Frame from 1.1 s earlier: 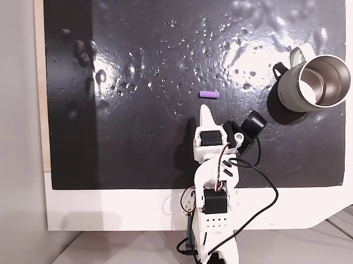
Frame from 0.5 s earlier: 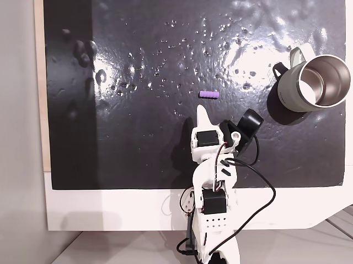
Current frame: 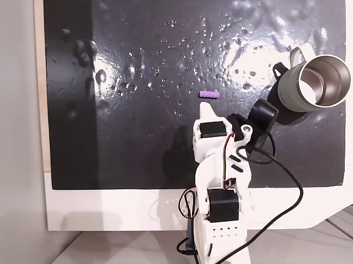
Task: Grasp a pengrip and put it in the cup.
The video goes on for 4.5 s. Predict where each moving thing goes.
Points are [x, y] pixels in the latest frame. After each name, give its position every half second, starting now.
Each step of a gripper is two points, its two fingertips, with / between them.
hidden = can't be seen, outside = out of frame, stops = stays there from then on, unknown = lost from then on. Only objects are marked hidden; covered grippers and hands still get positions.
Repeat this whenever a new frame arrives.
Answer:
purple pen grip: [209, 95] [209, 95] [209, 95] [209, 95] [209, 94] [216, 76] [231, 58] [289, 78] [316, 88] [308, 82]
gripper: [207, 103]/[207, 103] [218, 99]/[221, 84] [223, 98]/[228, 84] [216, 100]/[220, 87] [216, 96]/[216, 94] [220, 79]/[220, 79] [243, 56]/[243, 56] [303, 81]/[304, 80] outside outside

